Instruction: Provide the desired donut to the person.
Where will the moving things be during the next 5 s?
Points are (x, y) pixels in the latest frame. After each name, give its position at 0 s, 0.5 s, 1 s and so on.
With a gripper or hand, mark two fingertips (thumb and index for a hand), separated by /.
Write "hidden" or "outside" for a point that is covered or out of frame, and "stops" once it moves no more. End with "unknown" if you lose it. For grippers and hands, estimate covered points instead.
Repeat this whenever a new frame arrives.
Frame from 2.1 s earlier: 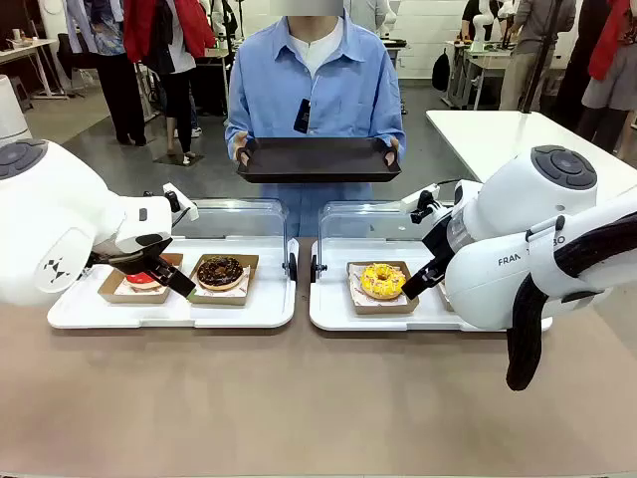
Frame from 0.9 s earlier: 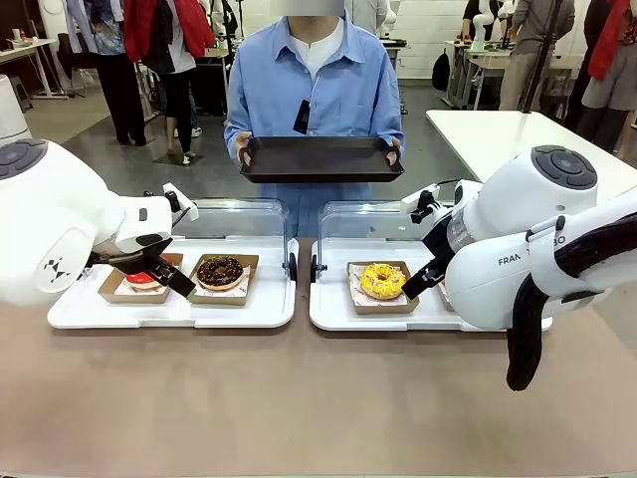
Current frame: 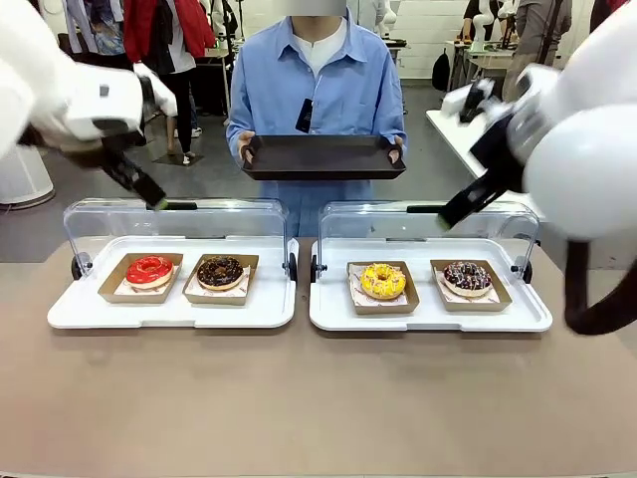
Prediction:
hand on the left: (254, 133)/(251, 160) (255, 134)/(251, 161) (255, 135)/(250, 161) (255, 135)/(250, 161) (255, 135)/(250, 162) (256, 135)/(251, 162) (258, 133)/(253, 160) (254, 133)/(249, 159) (219, 117)/(209, 144) (223, 156)/(212, 176) (224, 158)/(217, 195)
robot's left gripper: (162, 213)/(126, 183) (145, 168)/(105, 137) (147, 169)/(107, 138) (129, 184)/(110, 157) (46, 198)/(42, 169) (4, 220)/(3, 192) outside stops
robot's right gripper: (478, 204)/(438, 228) (519, 150)/(474, 176) (520, 149)/(475, 175) (534, 154)/(513, 178) (594, 193)/(585, 210) (633, 205)/(623, 220) outside stops

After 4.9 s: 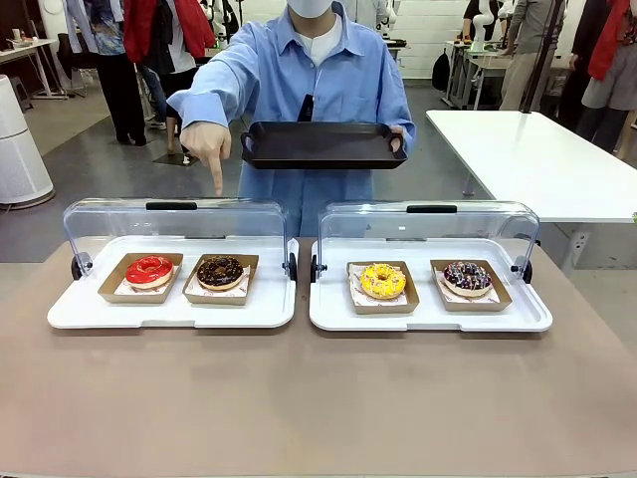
robot's left gripper: outside outside outside outside (8, 208)/(8, 171) (120, 231)/(127, 188) (177, 254)/(184, 219) (185, 262)/(195, 229) (185, 263)/(194, 230) (180, 291)/(193, 262) (185, 297)/(196, 270)

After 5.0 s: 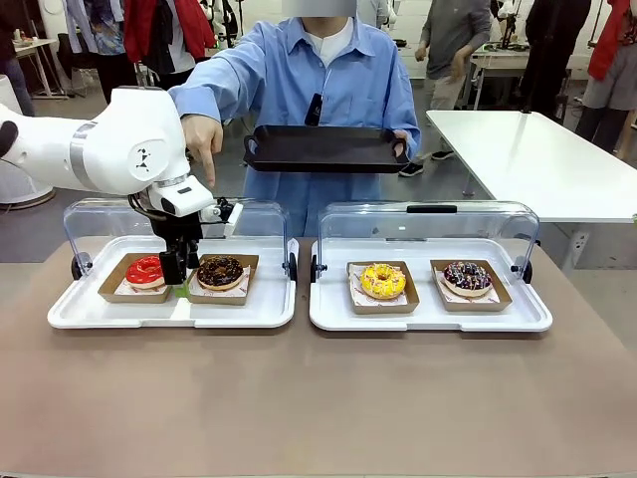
chocolate donut in cardboard box: (221, 278) (221, 278) (221, 278) (223, 278) (223, 278) (223, 278) (210, 274) (194, 269) (178, 257) (182, 225) (189, 207)
hand on the left: (217, 152)/(212, 187) (217, 151)/(213, 186) (216, 152)/(212, 186) (216, 151)/(212, 185) (217, 152)/(213, 186) (215, 152)/(211, 186) (229, 148)/(224, 177) (247, 143)/(240, 165) (252, 138)/(244, 156) (250, 135)/(242, 153) (243, 135)/(235, 153)
robot's left gripper: (185, 297)/(196, 270) (189, 308)/(199, 282) (194, 311)/(204, 285) (192, 314)/(202, 288) (194, 308)/(200, 294) (195, 310)/(199, 298) (196, 303)/(196, 303) (185, 289)/(185, 289) (150, 277)/(150, 276) (150, 243)/(151, 243) (163, 223)/(163, 223)

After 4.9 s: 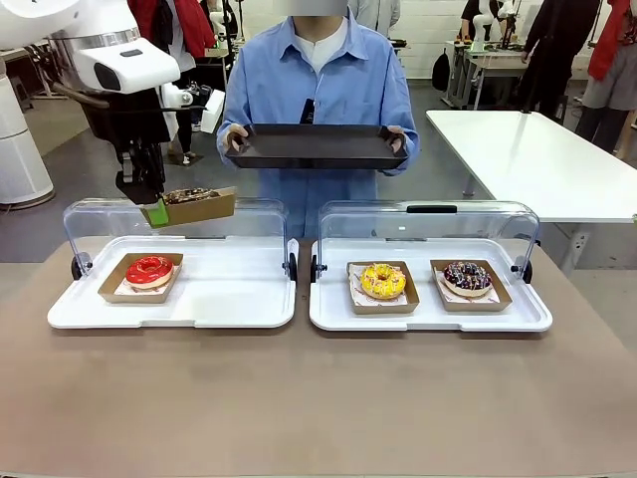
chocolate donut in cardboard box: (189, 207) (186, 207) (186, 207) (186, 207) (186, 207) (184, 155) (221, 110) (237, 118) (246, 137) (249, 151) (246, 158)
black serving tray: (316, 147) (310, 157) (308, 163) stops
hand on the left: (246, 133)/(238, 150) (234, 140)/(224, 164) (231, 145)/(221, 169) (230, 147)/(220, 170) (230, 147)/(220, 170) (229, 148)/(220, 172) (229, 148)/(219, 171) (229, 147)/(219, 169) (228, 147)/(219, 168) (227, 146)/(219, 167) (223, 147)/(215, 168)
hand on the right: (388, 127)/(394, 150) (388, 136)/(396, 163) (389, 141)/(396, 170) stops
robot's left gripper: (162, 223)/(163, 222) (160, 223)/(161, 222) (160, 223)/(160, 223) (160, 223)/(160, 223) (160, 224)/(160, 223) (150, 176)/(151, 175) (191, 117)/(191, 117) (214, 125)/(214, 125) (226, 147)/(226, 147) (224, 163)/(229, 155) (220, 164)/(229, 152)

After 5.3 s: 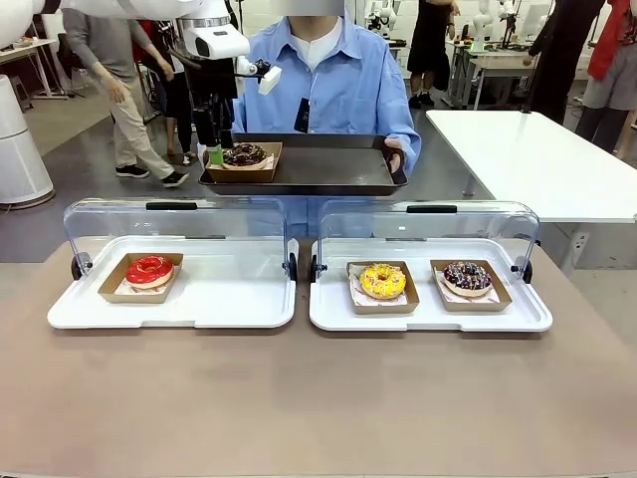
chocolate donut in cardboard box: (244, 161) (241, 162) (238, 163) (239, 157) (251, 154) (260, 161) (260, 164) (259, 162) stops
hand on the left: (219, 148)/(212, 169) (215, 149)/(209, 170) (210, 150)/(205, 171) (214, 141)/(207, 163) (229, 140)/(221, 161) (242, 148)/(233, 167) (246, 151)/(235, 171) (247, 150)/(234, 169) stops
hand on the right: (385, 142)/(392, 170) (381, 141)/(388, 170) (377, 140)/(384, 169) (377, 138)/(383, 165) (377, 141)/(385, 161) (376, 151)/(384, 169) (377, 153)/(384, 173) (405, 155)/(413, 174) (447, 160)/(461, 178) (480, 164)/(498, 182) (478, 163)/(492, 188)
robot's left gripper: (219, 164)/(230, 150) (215, 160)/(228, 142) (210, 159)/(225, 143) (145, 168)/(166, 145) (65, 198)/(88, 169) (33, 204)/(51, 178) (9, 214)/(37, 186) stops

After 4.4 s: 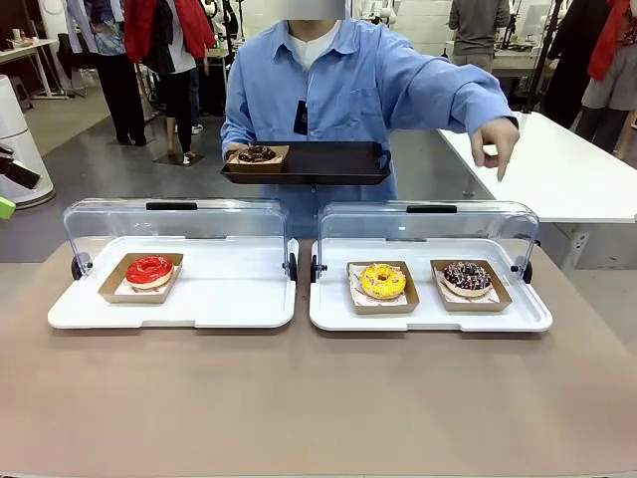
chocolate donut in cardboard box: (258, 157) (259, 158) (259, 159) (256, 160) (247, 161) (242, 163) (245, 163) (253, 162) stops
black serving tray: (307, 163) (307, 164) (308, 165) (304, 166) (296, 167) (290, 168) (294, 168) (303, 167) stops
hand on the left: (246, 146)/(233, 165) (247, 146)/(233, 165) (248, 146)/(234, 164) (244, 145)/(230, 164) (236, 146)/(223, 165) (231, 148)/(217, 166) (234, 148)/(220, 167) (243, 147)/(228, 166) stops
hand on the right: (481, 164)/(500, 180) (478, 163)/(493, 187) (476, 163)/(486, 194) (471, 162)/(480, 196) (462, 161)/(472, 195) (456, 157)/(466, 192) (457, 155)/(467, 192) (462, 155)/(471, 193) (461, 154)/(470, 192) (459, 154)/(468, 191) (457, 152)/(463, 190)
robot's left gripper: (11, 214)/(37, 185) (11, 214)/(37, 185) (10, 212)/(36, 184) (10, 176)/(34, 153) (14, 171)/(37, 150) stops
robot's right gripper: outside outside outside outside outside outside (623, 195)/(611, 221) (577, 217)/(577, 262) (530, 262)/(542, 303) (530, 258)/(542, 300) (528, 261)/(548, 303)

